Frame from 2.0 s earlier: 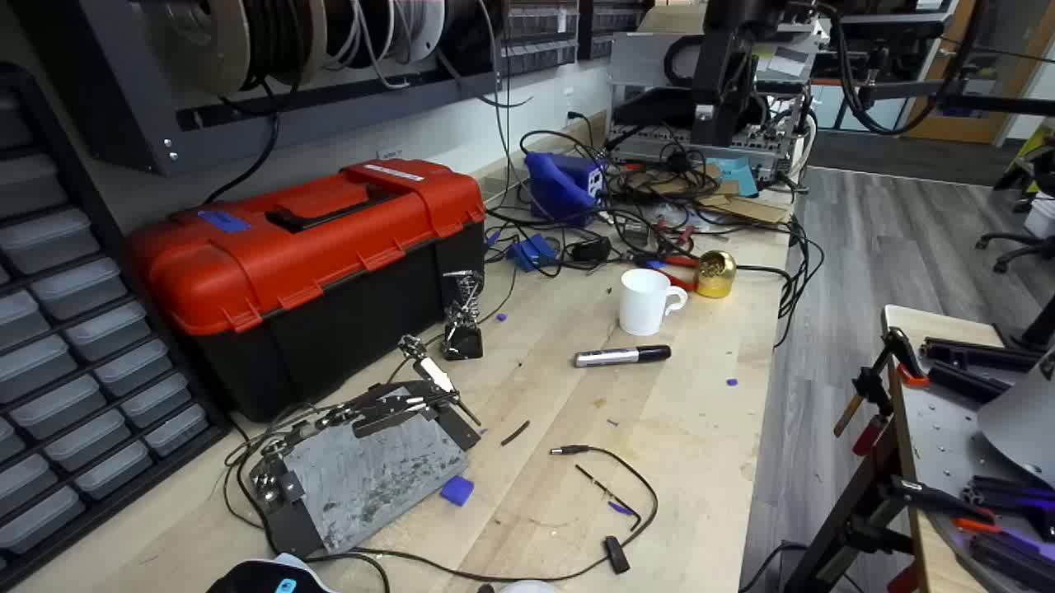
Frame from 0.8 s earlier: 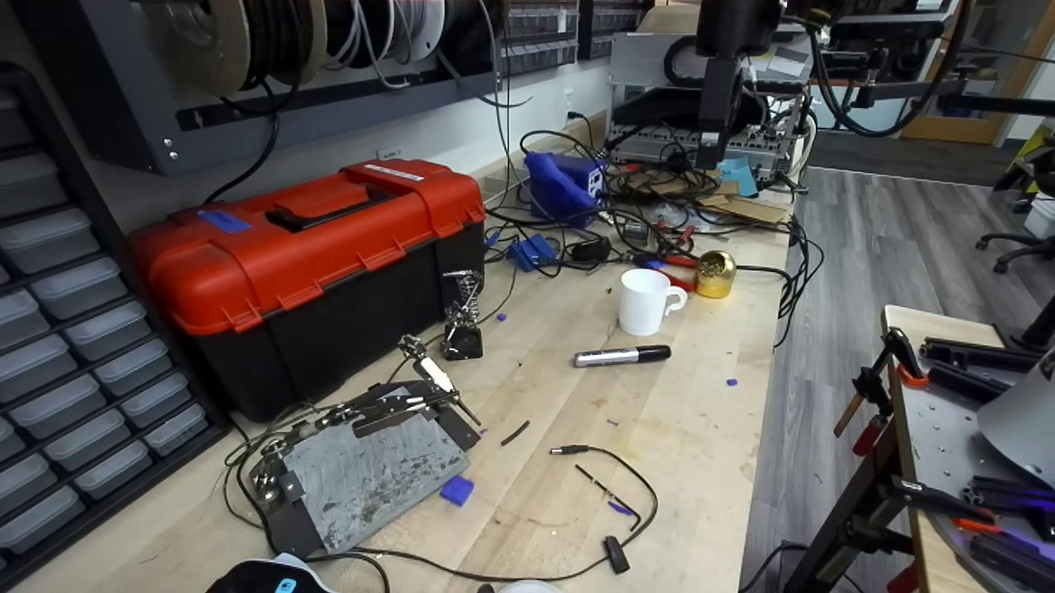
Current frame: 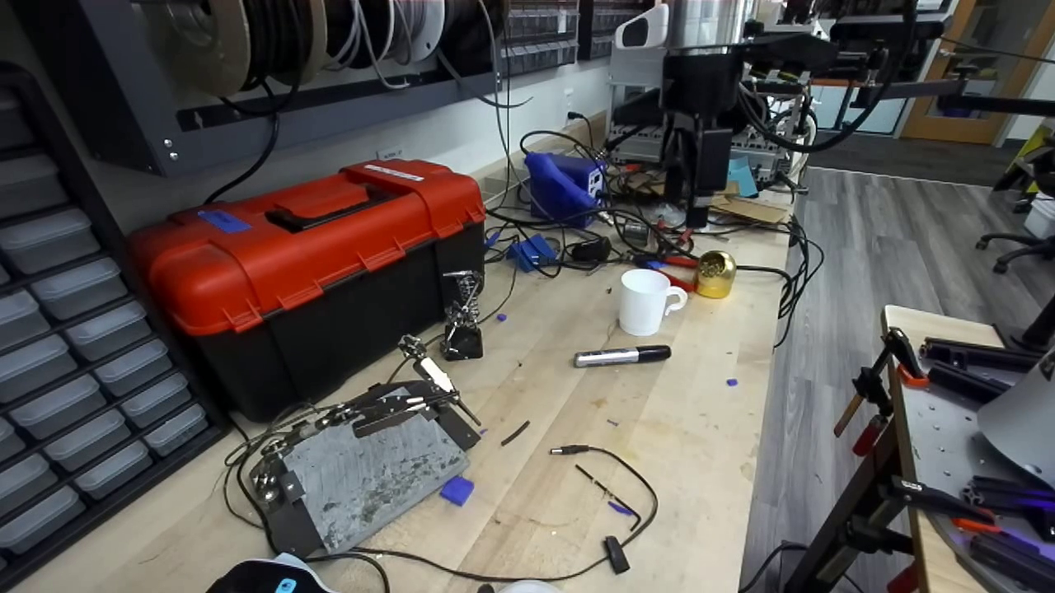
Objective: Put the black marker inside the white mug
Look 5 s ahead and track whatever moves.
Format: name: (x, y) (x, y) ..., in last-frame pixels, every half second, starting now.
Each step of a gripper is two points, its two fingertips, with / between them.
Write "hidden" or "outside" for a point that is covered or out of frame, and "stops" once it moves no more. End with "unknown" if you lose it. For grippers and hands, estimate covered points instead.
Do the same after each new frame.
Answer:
gripper: (671, 202)/(693, 225) (651, 215)/(678, 241) (648, 226)/(673, 252) (625, 258)/(654, 287) (597, 279)/(629, 310) (587, 304)/(619, 336) (582, 322)/(610, 356) (586, 324)/(610, 361) (595, 336)/(615, 373) (595, 353)/(605, 375) (593, 356)/(597, 366)

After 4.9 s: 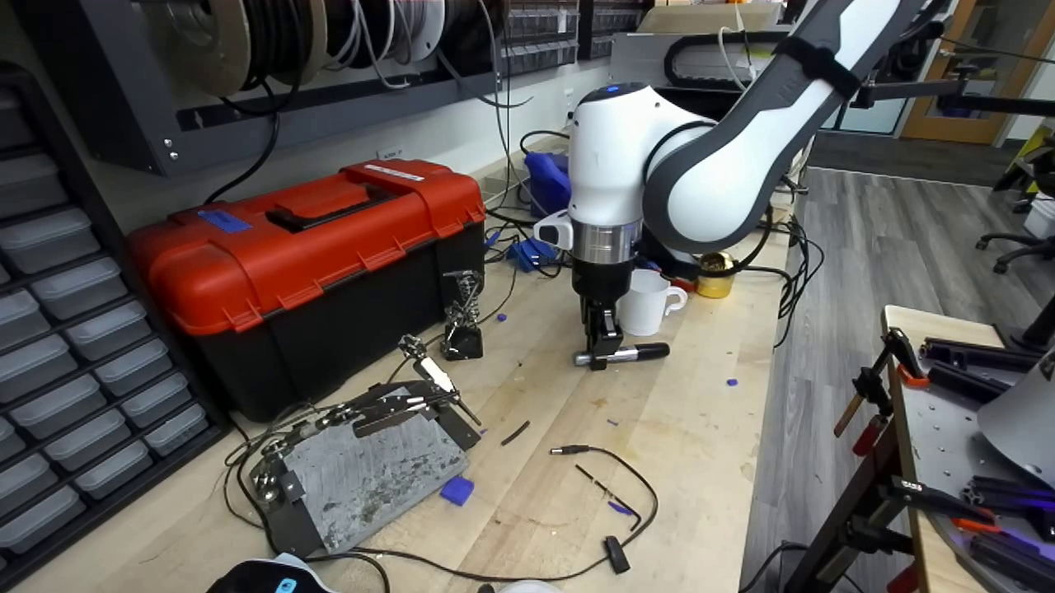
black and silver marker: (622, 354) (611, 336) (584, 271) (576, 223) (589, 202) (617, 208) (632, 215) (635, 216) (636, 217) (623, 228) (613, 242)
gripper: (593, 356)/(597, 366) (582, 341)/(585, 351) (547, 264)/(548, 273) (546, 214)/(545, 222) (562, 187)/(560, 194) (594, 189)/(591, 196) (609, 200)/(607, 206) (612, 198)/(611, 205) (617, 200)/(616, 206) (605, 209)/(604, 215) (590, 233)/(589, 240)

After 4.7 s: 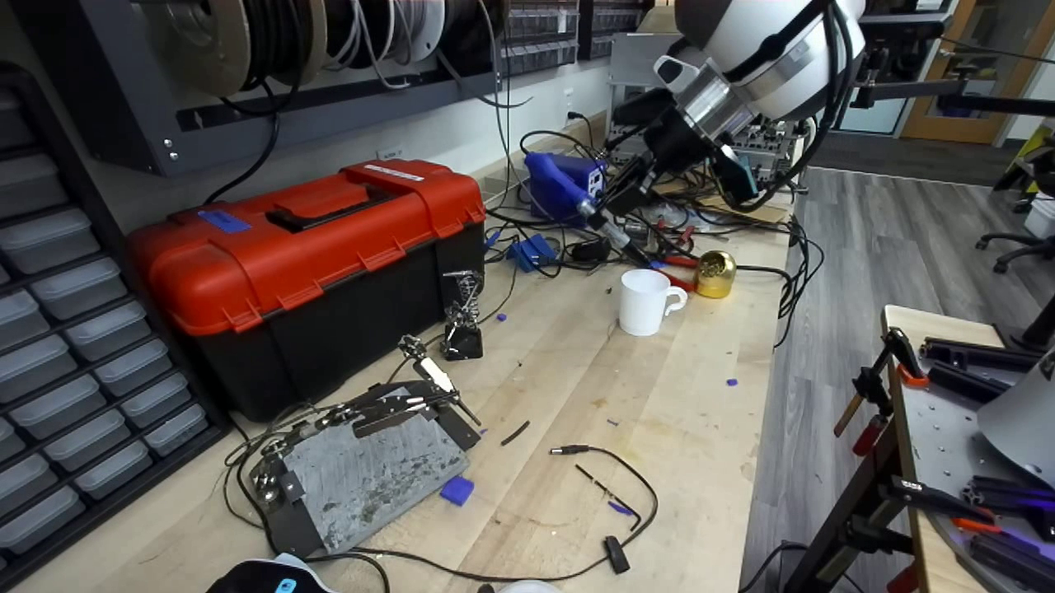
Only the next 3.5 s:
black and silver marker: (613, 236) (613, 248) (614, 260) (623, 271) (632, 281) stops
gripper: (596, 220)/(595, 226) (590, 241)/(589, 248) (596, 245)/(594, 251) (610, 245)/(608, 251) (631, 250)/(628, 264) (648, 250)/(642, 275) (673, 316)/(673, 351) (696, 360)/(696, 402)

